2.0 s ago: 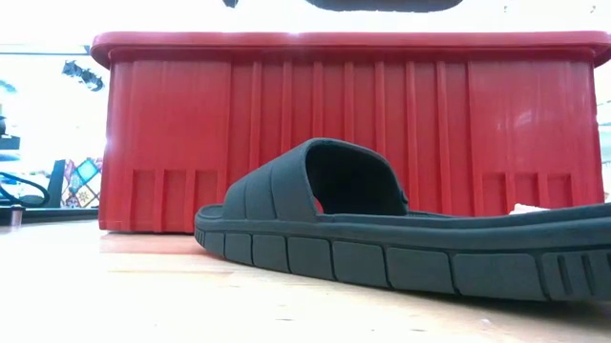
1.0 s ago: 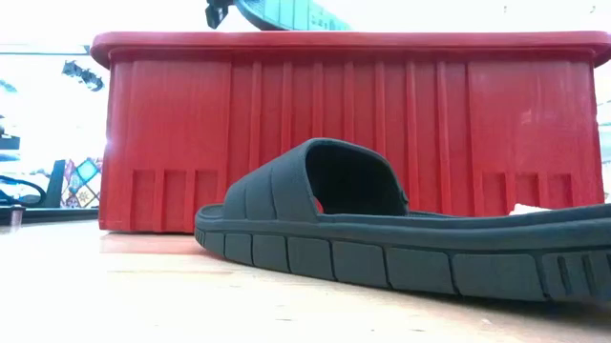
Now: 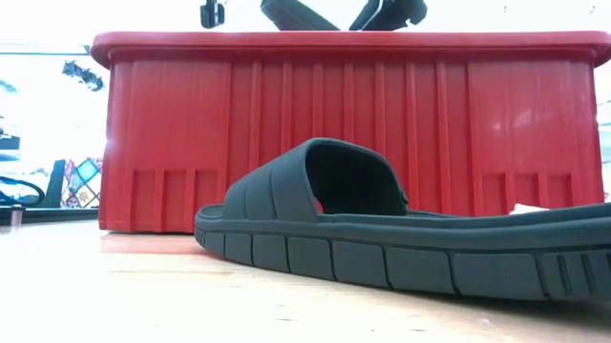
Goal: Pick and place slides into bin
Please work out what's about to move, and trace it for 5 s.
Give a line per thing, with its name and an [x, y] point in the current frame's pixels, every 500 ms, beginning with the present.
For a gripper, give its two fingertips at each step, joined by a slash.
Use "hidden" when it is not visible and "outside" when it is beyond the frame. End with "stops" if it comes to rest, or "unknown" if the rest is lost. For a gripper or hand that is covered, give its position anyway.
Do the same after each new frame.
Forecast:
black slide sandal: [317, 32] [340, 30] [349, 29] [353, 26] [356, 21] [353, 19] [331, 33] hidden hidden hidden hidden
left gripper: [208, 27]/[268, 17] [214, 16]/[289, 18] [217, 10]/[298, 17] [225, 3]/[296, 3] outside [226, 7]/[293, 8] outside outside outside outside outside
right gripper: [347, 31]/[359, 35] [353, 33]/[364, 42] [353, 31]/[360, 38] [351, 21]/[357, 29] [355, 11]/[362, 22] [359, 16]/[363, 25] [376, 37]/[383, 42] [419, 69]/[433, 74] [457, 97]/[479, 101] [461, 107]/[488, 108] [440, 107]/[468, 108]

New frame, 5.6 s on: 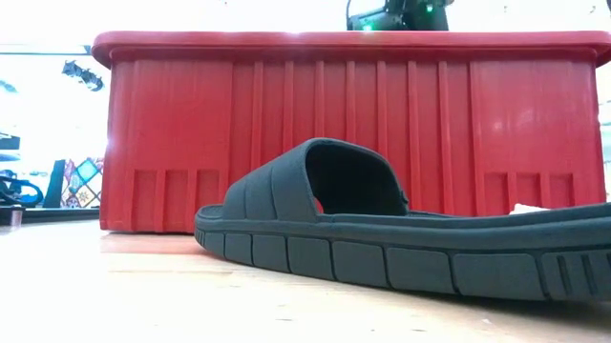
left gripper: outside outside outside [162, 36]/[174, 19] [161, 74]/[177, 59] [139, 152]/[162, 136] [134, 186]/[160, 171] [134, 206]/[164, 194] [158, 206]/[187, 196] [172, 190]/[199, 180] [163, 140]/[189, 131]
right gripper: [414, 107]/[443, 107] [405, 117]/[433, 117] [420, 96]/[452, 98] [403, 54]/[449, 64] [400, 44]/[449, 56] [400, 45]/[449, 57] [400, 53]/[446, 64] [400, 61]/[443, 72] [399, 62]/[441, 73] stops

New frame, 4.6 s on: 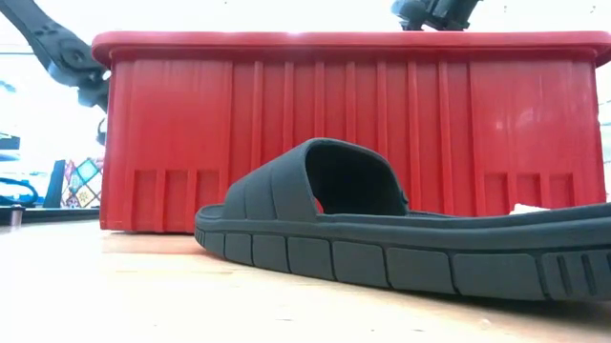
left gripper: [174, 186]/[200, 176] [160, 129]/[186, 119] [206, 98]/[231, 88] [264, 83]/[286, 72] [310, 85]/[331, 73] [350, 97]/[371, 85] [390, 108]/[411, 96] [395, 119]/[418, 107] [383, 123]/[406, 112] [374, 126]/[397, 114] [333, 111]/[356, 102]
right gripper: [397, 60]/[439, 71] [395, 60]/[437, 71] [389, 53]/[431, 64] [394, 42]/[436, 54] [410, 29]/[448, 43] [425, 24]/[456, 42] [440, 19]/[465, 41] [445, 17]/[468, 41] [445, 18]/[470, 41] [448, 19]/[472, 42] [460, 25]/[480, 45]

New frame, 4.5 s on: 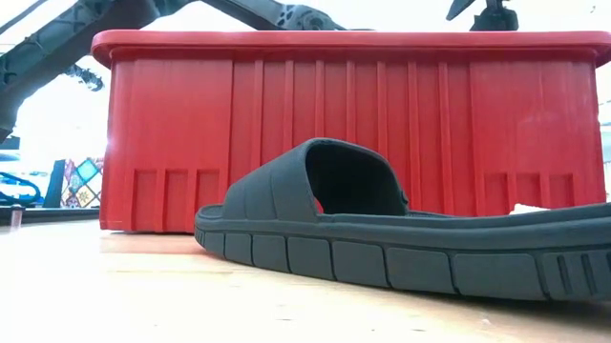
left gripper: [374, 126]/[397, 114] [333, 111]/[356, 102] [310, 129]/[334, 122] [298, 159]/[323, 153] [284, 157]/[309, 152] [266, 116]/[293, 113] [248, 74]/[277, 74] outside outside outside outside
right gripper: [448, 19]/[472, 42] [460, 25]/[480, 45] [467, 27]/[486, 46] [468, 27]/[488, 45] [468, 26]/[488, 45] outside outside outside outside [520, 151]/[563, 81] [425, 133]/[456, 144]

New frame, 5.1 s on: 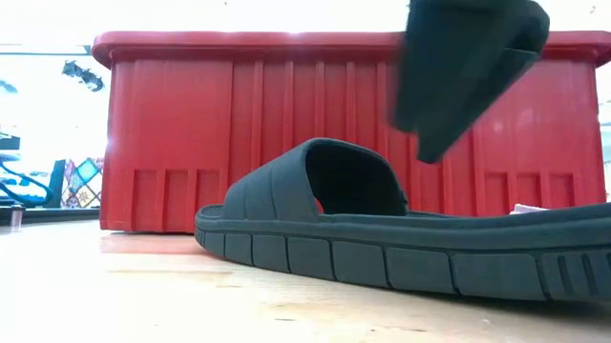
black slide sandal: [401, 232] [399, 232] [271, 219] [202, 224] [165, 225] [163, 218] [239, 113] [352, 25] [431, 9] hidden hidden
right gripper: [401, 129]/[429, 160] [226, 155]/[348, 192] [249, 157]/[281, 159] [201, 159]/[234, 166] [165, 193]/[214, 190] [157, 208]/[193, 198] outside outside outside outside outside

